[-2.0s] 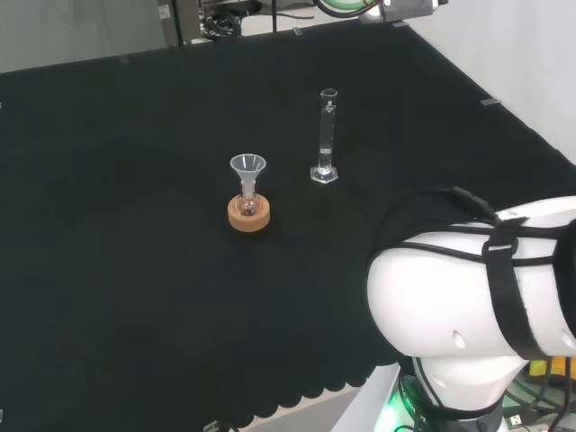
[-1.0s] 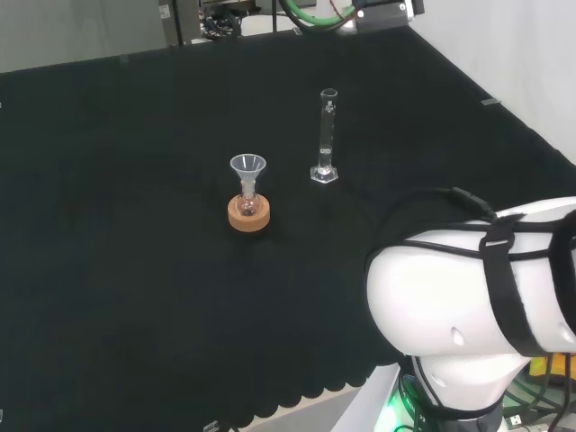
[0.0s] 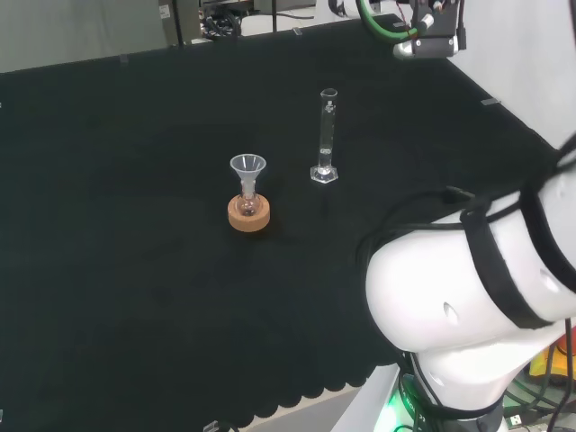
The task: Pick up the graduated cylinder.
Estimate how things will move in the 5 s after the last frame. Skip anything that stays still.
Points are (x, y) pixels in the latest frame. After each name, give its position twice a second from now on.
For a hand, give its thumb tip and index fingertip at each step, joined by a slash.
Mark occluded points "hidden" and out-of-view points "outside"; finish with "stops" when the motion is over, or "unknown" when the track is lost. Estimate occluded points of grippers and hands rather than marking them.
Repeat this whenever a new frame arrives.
white and black robot hand: (331, 4)/(353, 0) (334, 33)/(346, 13) (328, 61)/(343, 32) (326, 90)/(338, 52) (336, 85)/(349, 44) (338, 92)/(349, 52) (338, 103)/(345, 66) (341, 112)/(347, 77) (342, 120)/(345, 86) (339, 127)/(339, 94) (336, 130)/(334, 98)

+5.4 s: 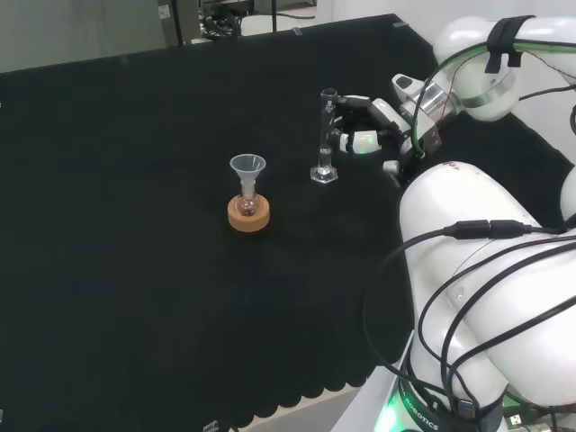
white and black robot hand: (333, 132)/(330, 101) (323, 135)/(319, 99) (319, 136)/(315, 104) (317, 136)/(314, 109) (316, 135)/(312, 113) (316, 134)/(311, 115) (318, 135)/(314, 116) (322, 135)/(317, 117) (326, 134)/(320, 118) (322, 133)/(317, 117) (321, 133)/(318, 112)

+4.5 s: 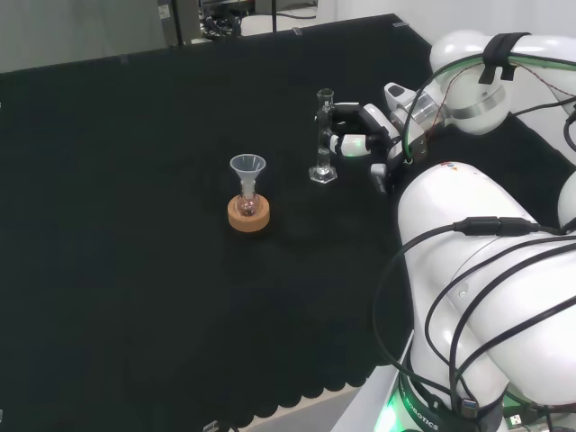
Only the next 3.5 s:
glass graduated cylinder: (324, 138) (325, 137) (325, 137) (325, 137) (326, 135) (327, 131) (326, 129) (322, 123)
white and black robot hand: (322, 133)/(317, 117) (321, 133)/(318, 112) (320, 134)/(316, 115) (318, 135)/(314, 117) (317, 134)/(315, 117) (314, 131)/(317, 116) (311, 131)/(313, 114) (306, 126)/(305, 109)

